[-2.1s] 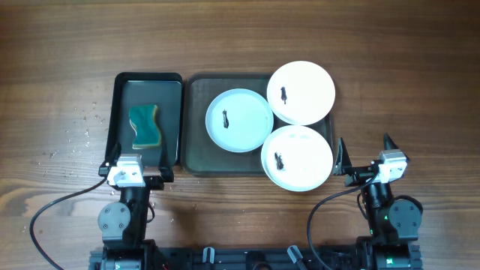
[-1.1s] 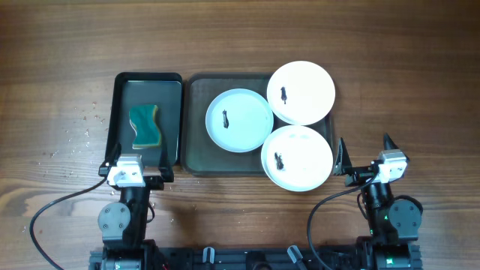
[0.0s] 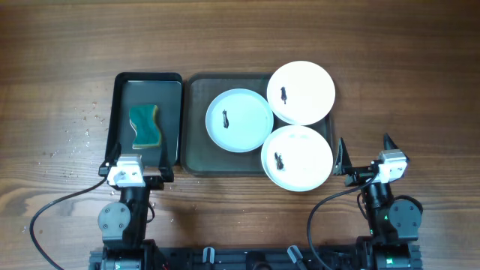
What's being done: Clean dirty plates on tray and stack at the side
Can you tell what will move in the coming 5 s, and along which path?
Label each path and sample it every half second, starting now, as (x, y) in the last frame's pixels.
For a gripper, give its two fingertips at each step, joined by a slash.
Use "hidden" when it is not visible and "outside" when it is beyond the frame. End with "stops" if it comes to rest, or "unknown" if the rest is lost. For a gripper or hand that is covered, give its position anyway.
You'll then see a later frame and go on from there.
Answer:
robot's left gripper: (121, 143)/(162, 143) (121, 143)/(162, 143) (121, 143)/(162, 143) (121, 143)/(162, 143) (120, 142)/(162, 142) (121, 138)/(164, 140) (84, 124)/(136, 123) (95, 106)/(144, 98) (110, 108)/(154, 99) (112, 109)/(152, 94) (107, 108)/(149, 92)
robot's right gripper: (342, 139)/(384, 135) (342, 139)/(384, 135) (342, 139)/(384, 135) (342, 139)/(384, 135) (342, 139)/(384, 135) (340, 140)/(381, 134) (345, 129)/(389, 119) (334, 74)/(374, 64) (324, 61)/(344, 61) (282, 92)/(299, 89) (277, 107)/(290, 106)

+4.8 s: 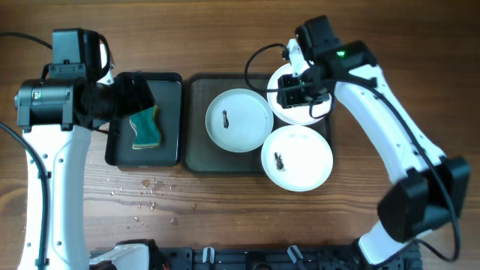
robot's left gripper: (109, 109)/(149, 93) (107, 108)/(148, 91) (107, 107)/(148, 91) (108, 107)/(149, 91) (108, 107)/(149, 91) (108, 107)/(149, 91) (114, 107)/(144, 95) (128, 115)/(151, 105) (131, 120)/(159, 112) (128, 121)/(154, 114) (137, 133)/(158, 126)
robot's right gripper: (278, 101)/(294, 99) (277, 112)/(286, 112) (267, 117)/(275, 116) (270, 115)/(275, 115) (271, 117)/(274, 118) (272, 119)/(272, 119) (271, 118)/(272, 118) (271, 118)/(272, 118) (270, 116)/(271, 116) stops

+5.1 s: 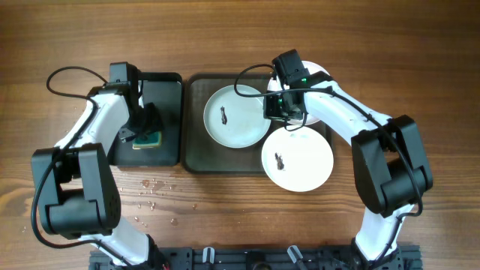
green and yellow sponge: (145, 127) (145, 127) (145, 127) (145, 127) (146, 126) (146, 125) (146, 125) (146, 124) (145, 119) (141, 111) (134, 101)
robot's left gripper: (138, 134)/(158, 127) (136, 133)/(159, 125) (134, 128)/(158, 120) (135, 126)/(155, 119) (137, 131)/(156, 124) (143, 130)/(150, 127) (141, 129)/(153, 125) (142, 129)/(151, 125) (147, 128)/(147, 128) (130, 94)/(130, 94) (123, 85)/(123, 85)

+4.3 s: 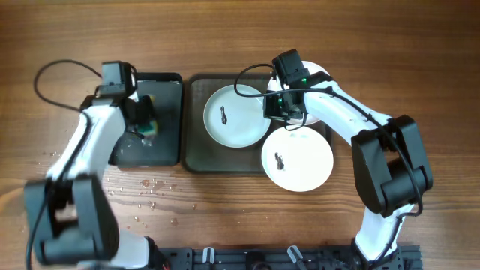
green and yellow sponge: (143, 116) (137, 105) (131, 94) (125, 84) (125, 84) (125, 82) (125, 80) (138, 98) (141, 82) (174, 82) (203, 96)
light blue plate: (237, 116) (237, 116) (237, 116) (237, 116) (233, 116) (229, 117) stops
robot's left gripper: (141, 114)/(141, 114) (122, 85)/(123, 85) (123, 85)/(123, 85) (125, 88)/(125, 88) (125, 88)/(125, 88) (125, 88)/(125, 88) (123, 79)/(124, 79) (138, 104)/(138, 104) (131, 63)/(131, 63) (181, 84)/(181, 84) (208, 99)/(208, 99)
robot's right gripper: (269, 113)/(270, 113) (269, 112)/(269, 113) (269, 112)/(269, 113) (267, 112)/(270, 113) (265, 115)/(265, 115) (260, 117)/(260, 117) stops

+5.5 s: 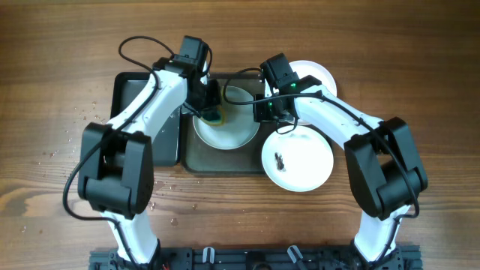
green and yellow sponge: (213, 106) (215, 112) (217, 113) (238, 119) (236, 101) (229, 113) (226, 123) (237, 125) (231, 124) (225, 123) (233, 117)
robot's left gripper: (215, 108)/(215, 108) (216, 114)/(216, 114) (221, 116)/(221, 116) (244, 123)/(244, 123) (235, 102)/(235, 102) (220, 118)/(220, 118) (231, 127)/(231, 127) (238, 122)/(238, 122) (214, 102)/(214, 102) (221, 123)/(221, 123) (243, 125)/(243, 125)

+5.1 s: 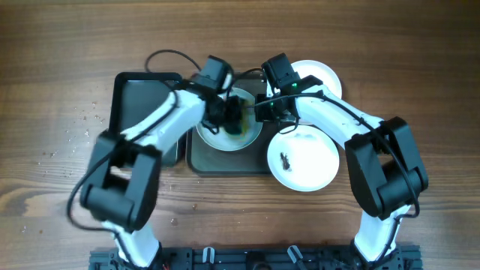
green and yellow sponge: (235, 116) (175, 94) (167, 105) (159, 116) (156, 122) stops
light blue plate: (229, 119) (229, 119) (229, 119) (229, 119) (229, 119) (229, 119) (229, 119) (228, 119) (228, 119) (228, 115) (227, 97)
robot's left gripper: (238, 120)/(238, 120) (171, 98)/(172, 98) (152, 114)/(152, 114) (155, 124)/(155, 124) (155, 125)/(156, 124) (141, 129)/(168, 124) (89, 95)/(123, 74) stops
robot's right gripper: (261, 115)/(261, 115) (261, 115)/(262, 115) (261, 115)/(261, 115) (261, 115)/(261, 115) (261, 115)/(261, 115) (260, 115)/(262, 115) (260, 114)/(266, 114) (257, 118)/(260, 119) (257, 120)/(259, 120) (262, 118)/(263, 118) (258, 95)/(258, 95)

